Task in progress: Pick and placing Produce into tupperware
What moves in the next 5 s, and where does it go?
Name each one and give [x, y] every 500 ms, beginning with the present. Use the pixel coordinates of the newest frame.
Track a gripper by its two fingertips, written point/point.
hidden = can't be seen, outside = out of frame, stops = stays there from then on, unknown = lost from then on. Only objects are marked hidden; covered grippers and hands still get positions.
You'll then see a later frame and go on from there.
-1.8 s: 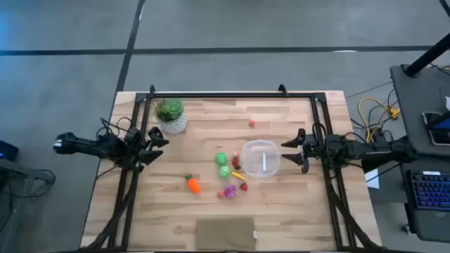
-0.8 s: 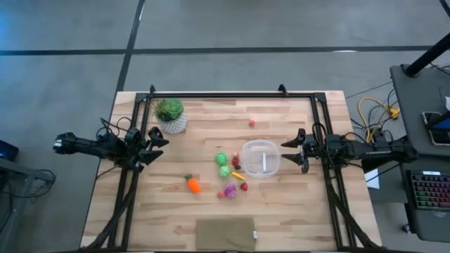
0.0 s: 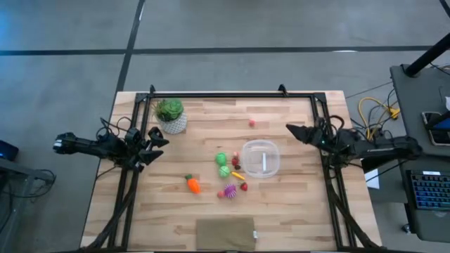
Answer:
robot's right gripper: [287, 125]/[285, 125] [281, 96]/[285, 96] [267, 108]/[275, 104] [257, 123]/[266, 115] [252, 124]/[260, 118] [249, 124]/[256, 117] [251, 126]/[256, 121] [251, 126]/[255, 122] stops

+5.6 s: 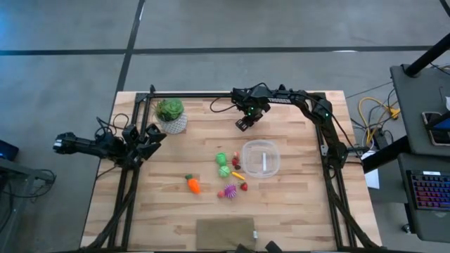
robot's right gripper: [250, 125]/[252, 123] [255, 128]/[257, 126] [267, 149]/[270, 147] [268, 155]/[272, 151] [256, 156]/[261, 148] [253, 184]/[258, 175] [248, 197]/[256, 191] [244, 192]/[253, 187] [239, 190]/[248, 186] stops

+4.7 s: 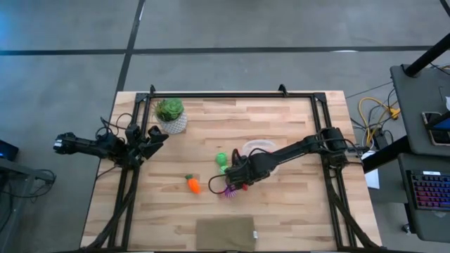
red toy strawberry: [244, 186] [244, 186] [244, 187] [245, 187] [245, 186] hidden hidden hidden [272, 164] [273, 163] hidden
robot's right gripper: [239, 184]/[248, 180] [240, 187]/[249, 184] [239, 188]/[248, 184] [242, 188]/[247, 185] [241, 187]/[246, 184] [252, 175]/[257, 172] [264, 166]/[270, 164] [266, 163]/[272, 161] [266, 164]/[275, 161] [253, 161]/[260, 154] [242, 179]/[245, 171]

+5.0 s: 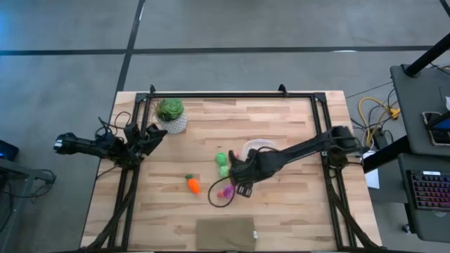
robot's right gripper: [242, 179]/[245, 171] [235, 182]/[237, 177] [235, 178]/[237, 173] [235, 177]/[237, 172] [235, 177]/[237, 172] [237, 177]/[238, 174] [237, 177]/[239, 174] [237, 176]/[238, 173] [236, 176]/[236, 175] [237, 173]/[237, 173] [257, 162]/[257, 162]

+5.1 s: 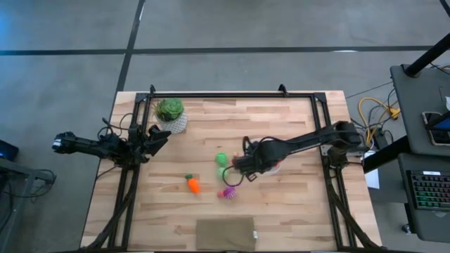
robot's right gripper: [263, 164]/[263, 164] [271, 162]/[271, 162] [259, 160]/[265, 156] [244, 171]/[248, 163] [238, 191]/[240, 179] [232, 197]/[230, 183] stops

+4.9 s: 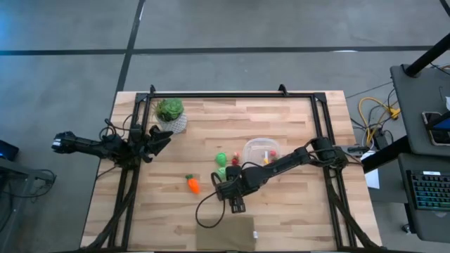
robot's right gripper: [230, 198]/[229, 187] [245, 180]/[247, 168] [262, 166]/[270, 159] [257, 168]/[267, 161] [243, 177]/[248, 162] [225, 194]/[225, 179] [218, 198]/[218, 188] [221, 203]/[221, 194] [220, 203]/[220, 195] [218, 203]/[218, 196] [218, 201]/[218, 195]

